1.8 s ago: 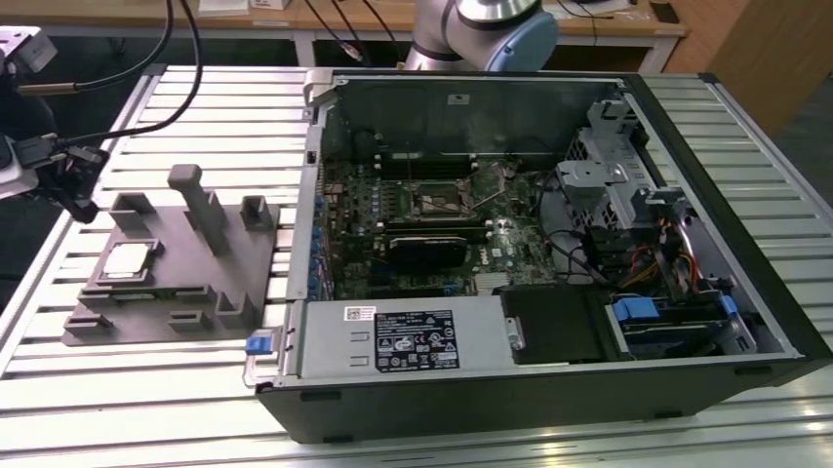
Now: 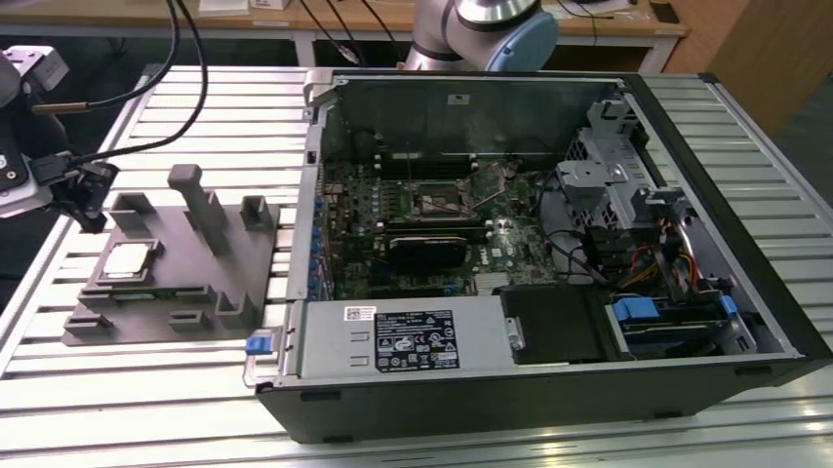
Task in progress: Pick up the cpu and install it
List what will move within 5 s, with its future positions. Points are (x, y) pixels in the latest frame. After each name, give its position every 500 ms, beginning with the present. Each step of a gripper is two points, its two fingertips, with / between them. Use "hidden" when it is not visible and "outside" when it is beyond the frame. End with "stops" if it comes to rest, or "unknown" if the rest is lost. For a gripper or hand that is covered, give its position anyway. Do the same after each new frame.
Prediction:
gripper: (108, 233)/(108, 233) (110, 236)/(110, 236) (112, 237)/(111, 237) (113, 239)/(113, 239) (115, 242)/(115, 242) (118, 245)/(117, 245) (121, 247)/(120, 247) (124, 250)/(124, 250) (127, 254)/(127, 254) (131, 257)/(131, 257) (135, 261)/(134, 261)

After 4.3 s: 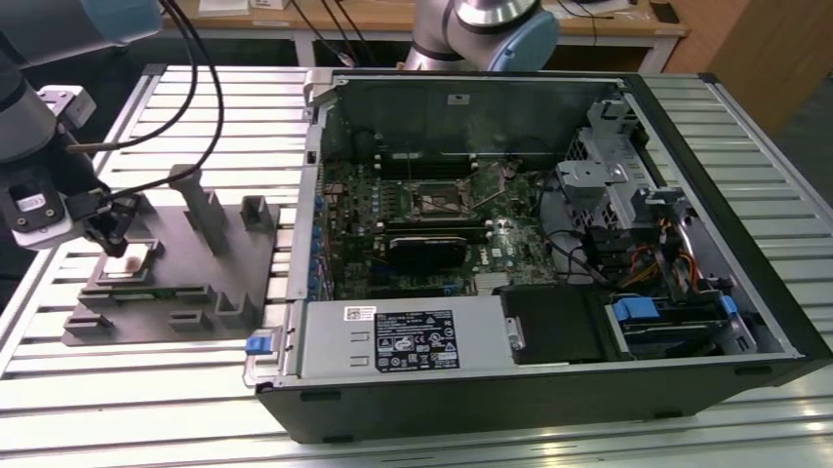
gripper: (129, 256)/(129, 256) (134, 259)/(133, 259) (136, 261)/(135, 261) (136, 261)/(135, 261) (143, 262)/(128, 261) (151, 261)/(119, 261) (156, 260)/(112, 260) stops

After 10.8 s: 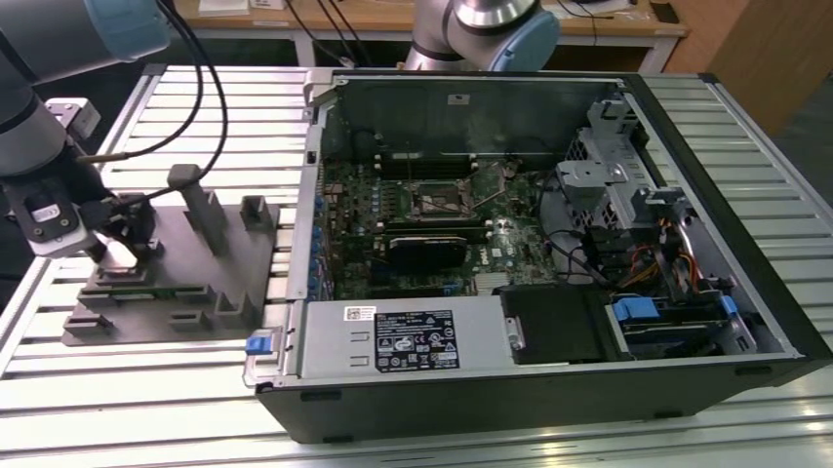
silver square CPU: (121, 254) (118, 251) (115, 249) (114, 247) (112, 246) (110, 244) (109, 243) (108, 241) (106, 239) stops
gripper: (152, 262)/(116, 263) (149, 259)/(113, 260) (148, 257)/(112, 258) (147, 256)/(110, 257) (146, 254)/(109, 255) (145, 253)/(108, 254) (144, 252)/(107, 253) (143, 251)/(106, 252) (141, 249)/(104, 250) stops

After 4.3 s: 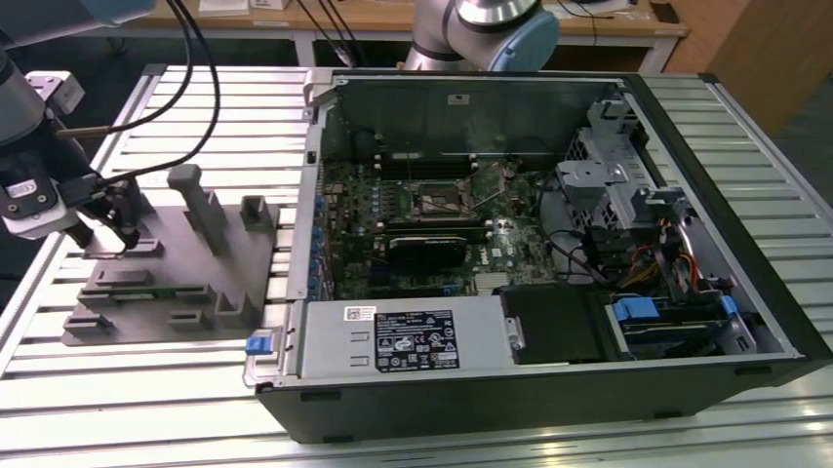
silver square CPU: (104, 238) (102, 236) (100, 233) (98, 230) (95, 228) (93, 225) (90, 222) (87, 219) (85, 216) (81, 212) (78, 208)
gripper: (140, 248)/(103, 249) (139, 246)/(101, 246) (137, 243)/(99, 244) (135, 241)/(96, 241) (132, 238)/(94, 238) (130, 235)/(91, 235) (127, 232)/(88, 232) (125, 228)/(85, 229) (122, 225)/(82, 225) (119, 221)/(79, 222) (117, 218)/(76, 219)

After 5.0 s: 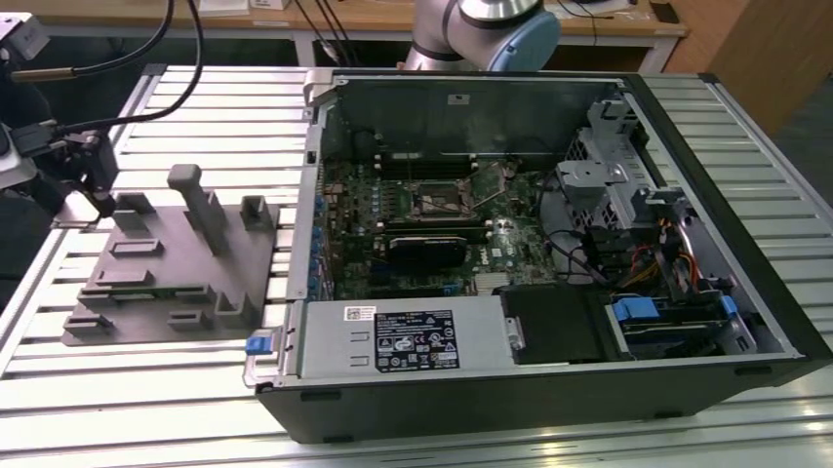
silver square CPU: (78, 208) (74, 205) (70, 202) (66, 197) (62, 193) (58, 189) (54, 185) (50, 180) (46, 176) (42, 172) (37, 167)
gripper: (117, 218)/(76, 219) (114, 215)/(72, 215) (111, 211)/(69, 211) (108, 207)/(65, 207) (104, 203)/(61, 203) (102, 199)/(58, 199) (99, 195)/(55, 195) (95, 191)/(51, 192) (92, 187)/(47, 188) (89, 183)/(44, 183) (85, 178)/(39, 179)

